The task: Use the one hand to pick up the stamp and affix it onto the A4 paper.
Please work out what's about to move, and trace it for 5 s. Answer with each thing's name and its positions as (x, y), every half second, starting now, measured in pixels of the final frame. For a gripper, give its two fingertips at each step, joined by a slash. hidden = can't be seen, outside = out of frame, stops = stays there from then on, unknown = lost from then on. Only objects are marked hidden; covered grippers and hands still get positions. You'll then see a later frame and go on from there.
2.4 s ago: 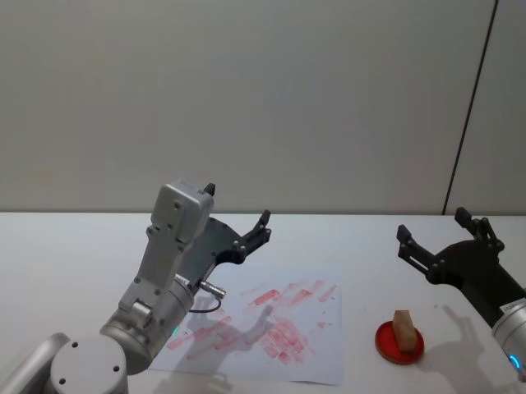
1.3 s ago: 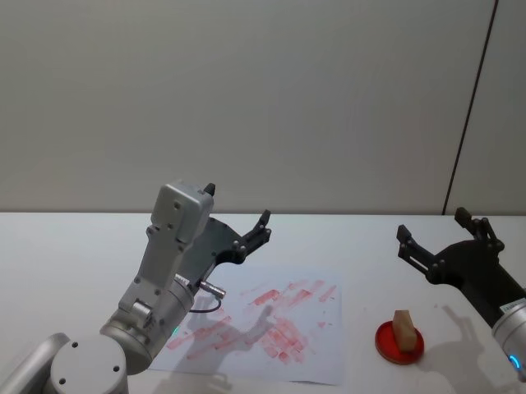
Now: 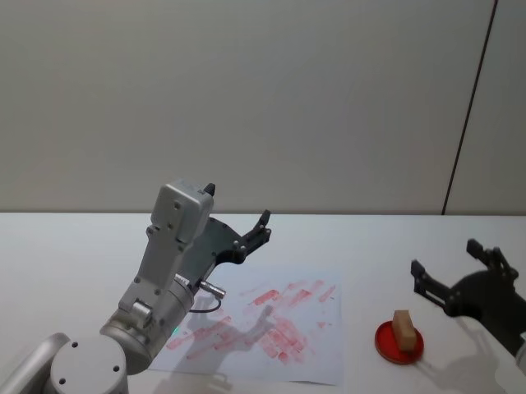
wooden stamp: (404, 331) (404, 331) (404, 331) (404, 331) (404, 331) (404, 331) (404, 331) (404, 331) (404, 331) (403, 330) (394, 323)
robot's right gripper: (417, 269)/(469, 248) (400, 302)/(448, 279) (375, 328)/(420, 303) (377, 343)/(422, 316) (374, 348)/(419, 320) (376, 347)/(422, 322) (375, 345)/(422, 323) (370, 342)/(416, 321) (370, 337)/(417, 318) (375, 331)/(412, 317) (386, 326)/(402, 320)

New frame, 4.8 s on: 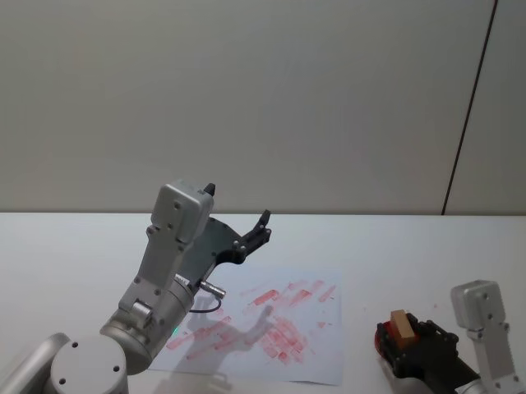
wooden stamp: (403, 330) (381, 312) (360, 293) (324, 293) (291, 311) (277, 321) (281, 302) (297, 266) (336, 252) (379, 274) (403, 304)
white paper with red marks: (254, 323) (254, 323) (254, 323) (254, 323) (250, 323) (243, 323) stops
round red ink pad: (399, 342) (397, 343) (395, 343) (394, 343) (392, 345) (387, 347) (392, 344) stops
robot's right gripper: (381, 328)/(406, 318) (389, 324)/(400, 320) (365, 292)/(376, 286) (311, 285)/(321, 278) (283, 318)/(292, 311) (268, 336)/(277, 330) (271, 325)/(280, 319) (285, 266)/(295, 261) (327, 250)/(337, 245) (373, 279)/(383, 274) (395, 310)/(405, 304)

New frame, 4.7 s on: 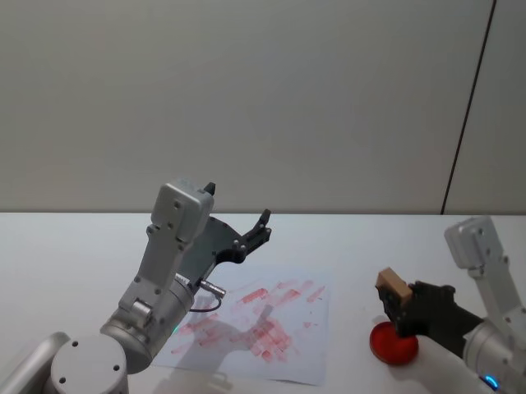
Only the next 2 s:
wooden stamp: (394, 287) (409, 314) (411, 327) stops
robot's right gripper: (384, 292)/(395, 286) (400, 318)/(409, 313) (402, 330)/(413, 323) (392, 338)/(423, 319) (382, 326)/(424, 301)

